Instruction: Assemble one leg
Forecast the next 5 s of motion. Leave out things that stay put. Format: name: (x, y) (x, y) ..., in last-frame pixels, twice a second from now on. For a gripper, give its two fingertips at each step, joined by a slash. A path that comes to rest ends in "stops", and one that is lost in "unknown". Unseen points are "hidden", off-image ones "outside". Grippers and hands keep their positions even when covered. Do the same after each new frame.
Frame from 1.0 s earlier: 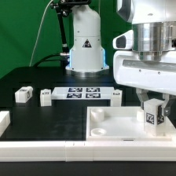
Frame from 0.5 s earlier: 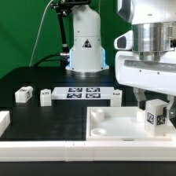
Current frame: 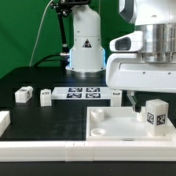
white table leg with tags: (157, 118) (157, 118) (157, 118) (156, 118) (155, 118) (157, 118) (157, 118) (157, 118) (154, 118) (150, 118) (139, 117)
white square tabletop: (128, 126) (128, 126) (128, 126) (128, 126) (128, 126) (128, 126) (128, 126) (128, 126) (125, 126) (122, 124) (115, 122)
gripper: (141, 112)/(174, 115) (141, 113)/(173, 112) (147, 113)/(165, 112) (149, 112)/(164, 114) (151, 111)/(162, 115) (148, 110)/(170, 116) (141, 111)/(174, 113) (138, 114)/(170, 112) (146, 114)/(161, 113) (147, 112)/(163, 114) (135, 110)/(147, 114)

